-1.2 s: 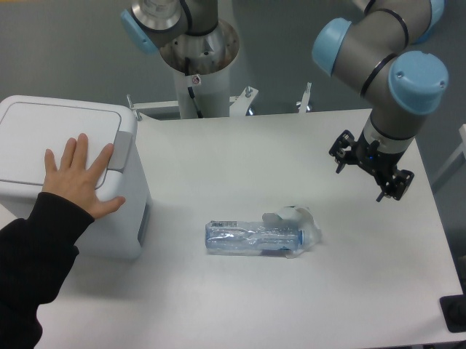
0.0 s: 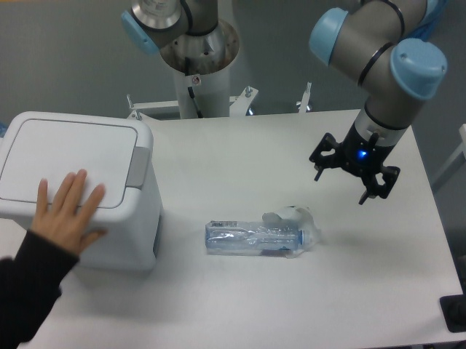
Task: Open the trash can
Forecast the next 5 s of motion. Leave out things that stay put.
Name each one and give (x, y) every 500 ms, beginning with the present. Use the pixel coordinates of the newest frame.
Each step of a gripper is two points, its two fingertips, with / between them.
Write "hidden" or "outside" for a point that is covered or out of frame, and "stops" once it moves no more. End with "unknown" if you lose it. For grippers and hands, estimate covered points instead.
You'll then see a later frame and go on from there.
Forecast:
gripper: (360, 199)/(319, 177) (365, 198)/(320, 181) (340, 191)/(293, 178) (301, 202)/(256, 189) (278, 190)/(231, 176) (205, 196)/(155, 173) (196, 188)/(148, 167) (196, 189)/(148, 167) (195, 190)/(147, 169) stops

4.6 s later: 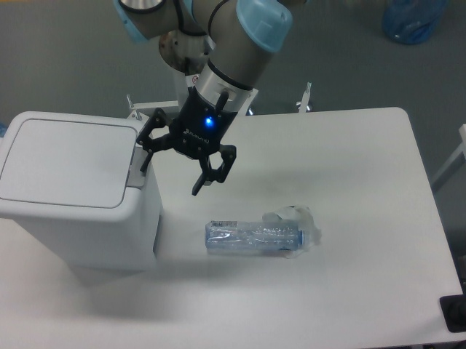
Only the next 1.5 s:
gripper: (193, 191)/(146, 169) (193, 191)/(145, 169) (222, 182)/(169, 161) (336, 187)/(285, 177)

